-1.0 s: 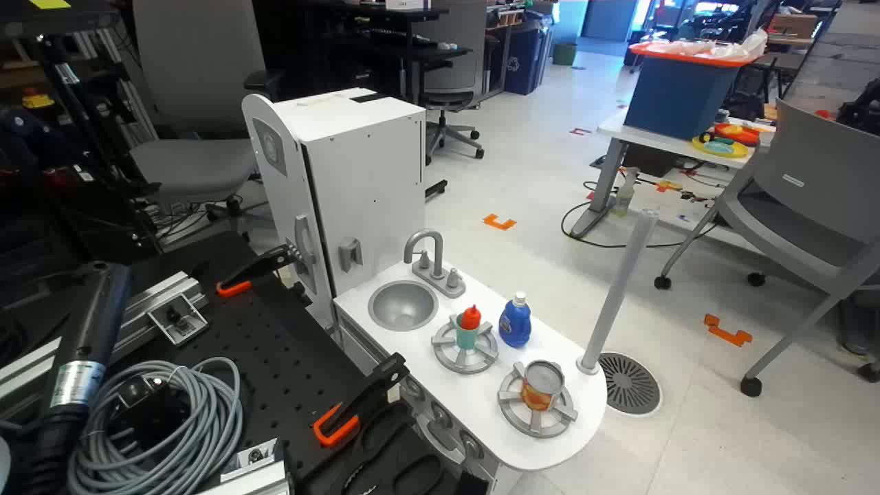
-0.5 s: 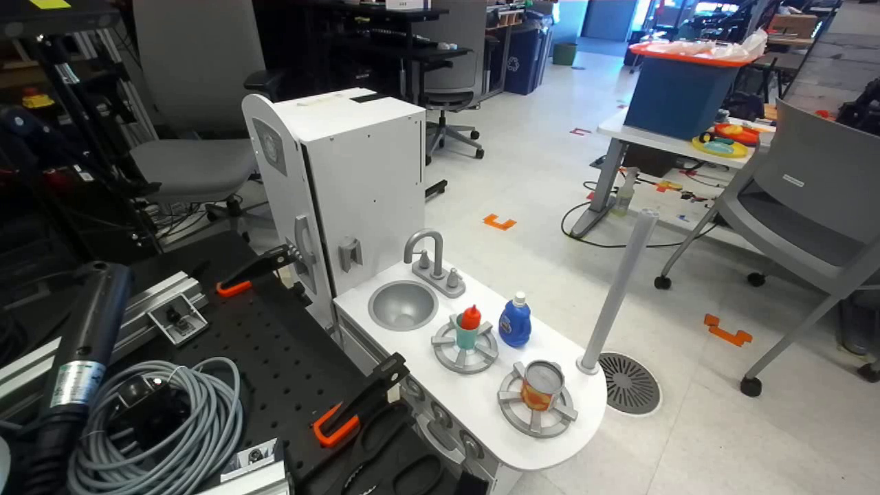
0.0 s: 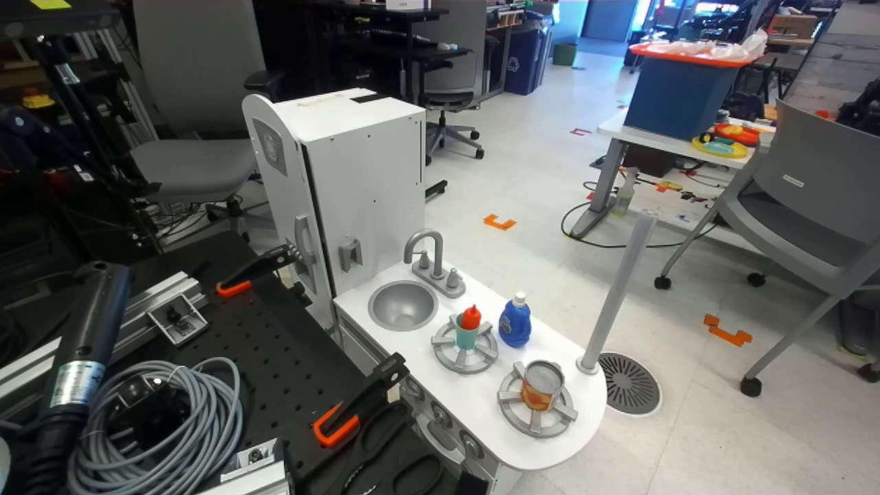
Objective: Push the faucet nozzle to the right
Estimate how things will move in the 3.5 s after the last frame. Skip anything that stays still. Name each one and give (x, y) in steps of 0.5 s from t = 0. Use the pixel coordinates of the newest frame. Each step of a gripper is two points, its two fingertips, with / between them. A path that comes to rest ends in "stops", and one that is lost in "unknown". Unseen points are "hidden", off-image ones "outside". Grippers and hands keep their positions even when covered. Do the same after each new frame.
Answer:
gray curved faucet nozzle: (425, 249) (425, 249) (425, 249) (425, 249) (425, 249) (425, 249) (429, 252) (445, 253)
gripper: outside (417, 40)/(375, 51) (437, 162)/(401, 157) (435, 216)/(404, 204) (425, 234)/(396, 222) (431, 253)/(402, 241) (444, 268)/(415, 256) (463, 273)/(435, 259)

